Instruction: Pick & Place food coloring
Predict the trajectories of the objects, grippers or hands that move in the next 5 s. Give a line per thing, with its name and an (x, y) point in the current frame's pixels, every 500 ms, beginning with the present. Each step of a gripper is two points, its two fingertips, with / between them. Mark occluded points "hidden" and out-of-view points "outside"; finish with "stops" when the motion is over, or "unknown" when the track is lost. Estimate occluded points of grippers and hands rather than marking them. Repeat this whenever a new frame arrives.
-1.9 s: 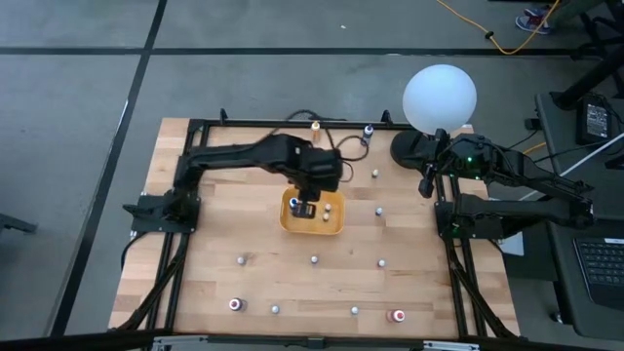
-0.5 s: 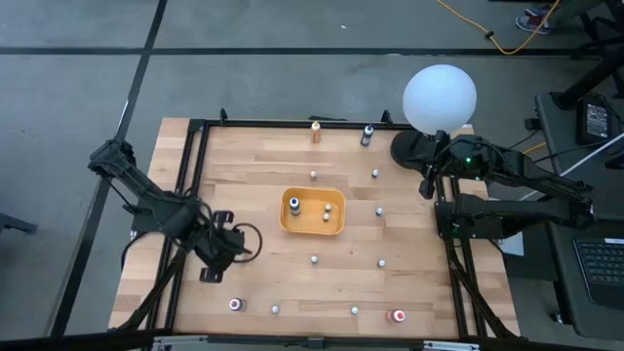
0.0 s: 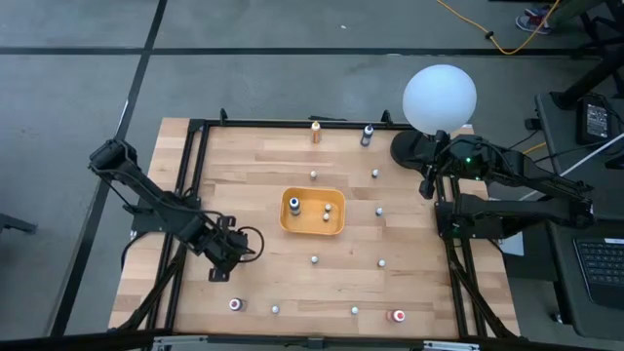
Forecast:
small white-capped food coloring bottle: hidden hidden hidden hidden hidden hidden (277, 214) (303, 207) hidden hidden hidden
robot's left gripper: (238, 249)/(237, 262) (244, 254)/(241, 267) (243, 256)/(242, 265) (244, 263)/(243, 266) (244, 263)/(243, 266) (246, 258)/(245, 261) (267, 229)/(266, 232) (304, 204)/(303, 208) (322, 216)/(321, 219) (328, 223)/(327, 227) (329, 225)/(327, 228)

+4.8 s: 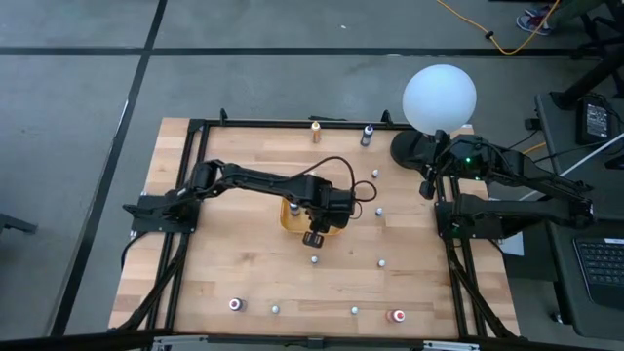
robot's left gripper: (328, 225)/(327, 228) (328, 227)/(327, 230) (328, 225)/(327, 229) (328, 224)/(325, 230) (330, 219)/(327, 225) (312, 216)/(310, 222) (299, 234)/(296, 241) (285, 264)/(283, 271) (277, 298)/(277, 306) (275, 304)/(276, 318) (274, 302)/(276, 318)

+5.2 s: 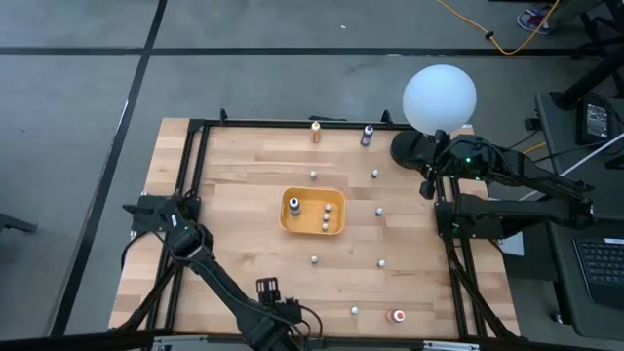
robot's left gripper: (275, 300)/(277, 315) (274, 298)/(276, 314) (276, 301)/(277, 316) (277, 301)/(279, 316) (277, 306)/(278, 318) (278, 309)/(278, 314) (281, 312)/(282, 316) (291, 295)/(292, 300) (300, 245)/(300, 250) (307, 215)/(308, 220) (316, 195)/(315, 198)

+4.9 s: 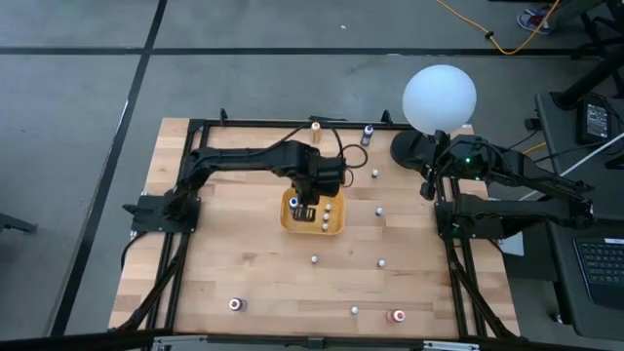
robot's left gripper: (315, 196)/(314, 200) (318, 199)/(317, 203) (323, 203)/(321, 206) (323, 205)/(321, 208) (324, 202)/(323, 205) (324, 203)/(323, 206) (323, 199)/(321, 206) (326, 186)/(323, 194) (312, 160)/(311, 167) (316, 145)/(318, 150) (308, 154)/(311, 160)

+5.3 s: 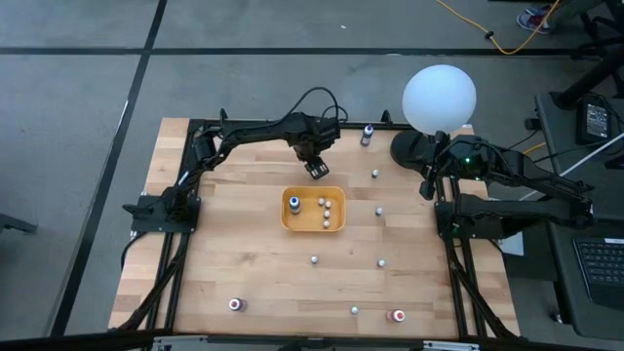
robot's left gripper: (309, 159)/(314, 167) (312, 163)/(319, 174) (311, 169)/(316, 178) (313, 172)/(315, 175) (313, 170)/(314, 173) (312, 162)/(312, 165) (305, 157)/(304, 161) (298, 173)/(297, 177) (311, 201)/(310, 205) (316, 205)/(315, 208) (319, 208)/(318, 212)

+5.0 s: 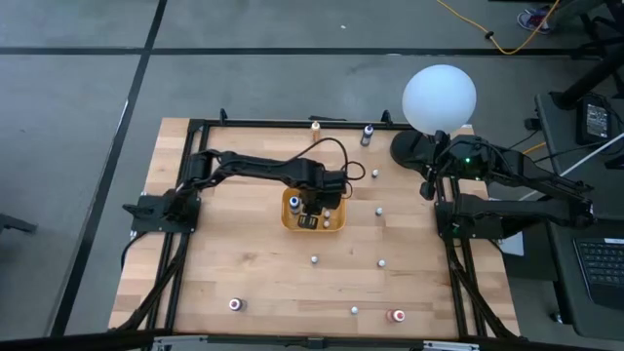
robot's left gripper: (319, 208)/(318, 211) (322, 206)/(321, 209) (323, 206)/(322, 209) (323, 204)/(322, 208) (323, 204)/(322, 210) (321, 197)/(319, 204) (320, 235)/(318, 241) (306, 253)/(303, 259) (307, 259)/(302, 265) (321, 252)/(313, 262) (324, 253)/(316, 264)

